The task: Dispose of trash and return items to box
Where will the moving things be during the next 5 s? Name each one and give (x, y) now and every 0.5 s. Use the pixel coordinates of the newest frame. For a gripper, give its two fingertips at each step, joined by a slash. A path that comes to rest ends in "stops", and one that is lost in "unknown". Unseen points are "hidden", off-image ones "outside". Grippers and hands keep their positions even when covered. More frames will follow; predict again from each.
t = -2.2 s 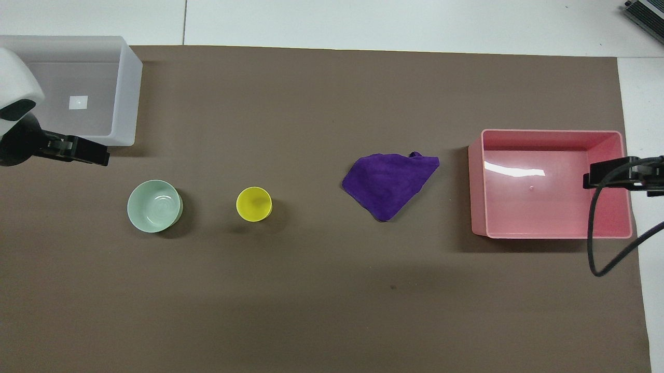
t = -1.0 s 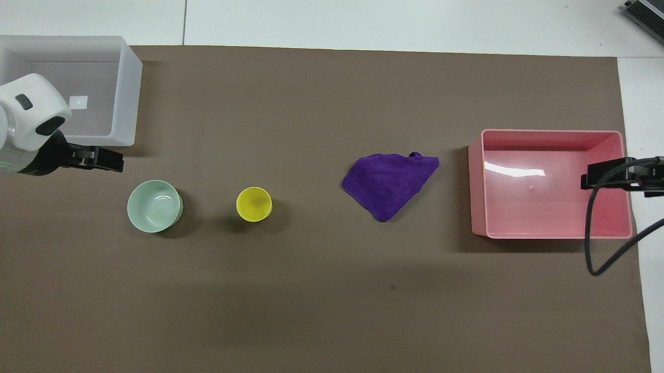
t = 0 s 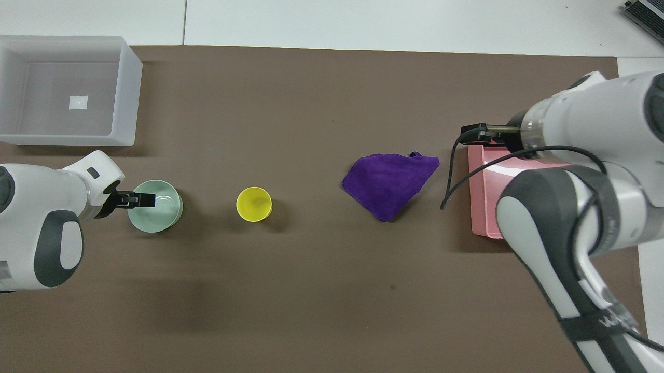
pale green bowl: (155, 206) (159, 205) (148, 185) (111, 140) (83, 98) (79, 83) (79, 85) (81, 89) stops
purple cloth: (389, 184) (389, 184) (388, 185) (388, 186) (399, 185) (426, 180) (481, 173) (519, 179) (537, 186) (529, 190) (524, 193)
robot's left gripper: (151, 199)/(114, 199) (148, 202)/(135, 202) (135, 188)/(134, 188) (86, 137)/(84, 137) (57, 90)/(55, 90) (56, 83)/(55, 83) (60, 90)/(58, 90) (66, 87)/(49, 89) (76, 80)/(34, 82) (169, 136)/(127, 136) (237, 180)/(198, 178)
robot's right gripper: (504, 143)/(459, 138) (441, 151)/(404, 147) (428, 167)/(393, 165) (413, 175)/(397, 173) (415, 173)/(412, 173) (439, 163)/(436, 162) (520, 150)/(516, 149) (587, 156)/(583, 156) (562, 171)/(559, 171) (549, 174)/(546, 174) (547, 178)/(532, 178)

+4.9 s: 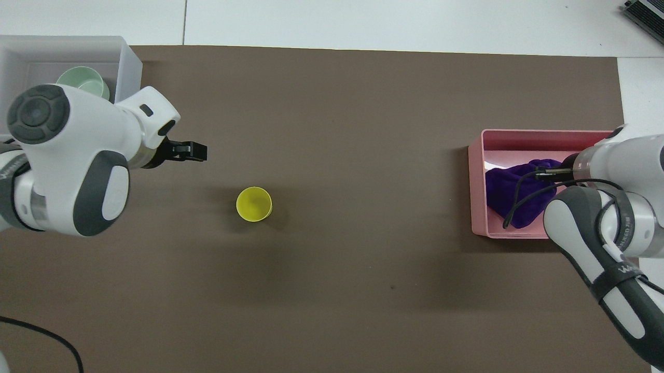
yellow cup: (254, 204) (254, 204) (253, 202) (237, 185) (100, 107) (71, 83) (74, 86) stops
robot's left gripper: (225, 172)/(185, 170) (252, 201)/(216, 199) (241, 200)/(238, 200) (192, 161)/(191, 161) (80, 106)/(79, 106) (50, 81)/(49, 81) (55, 86)/(54, 86) (73, 89)/(56, 90) (71, 78)/(28, 78) (120, 124)/(73, 120) (111, 143)/(57, 136)
robot's right gripper: (542, 179)/(537, 179) (561, 173)/(525, 173) (571, 169)/(526, 166) (624, 179)/(570, 174) (659, 188)/(598, 181) (660, 195)/(600, 188) (661, 195)/(600, 188) (660, 195)/(600, 188) (660, 196)/(600, 188) (662, 188)/(602, 181) (662, 187)/(602, 180)

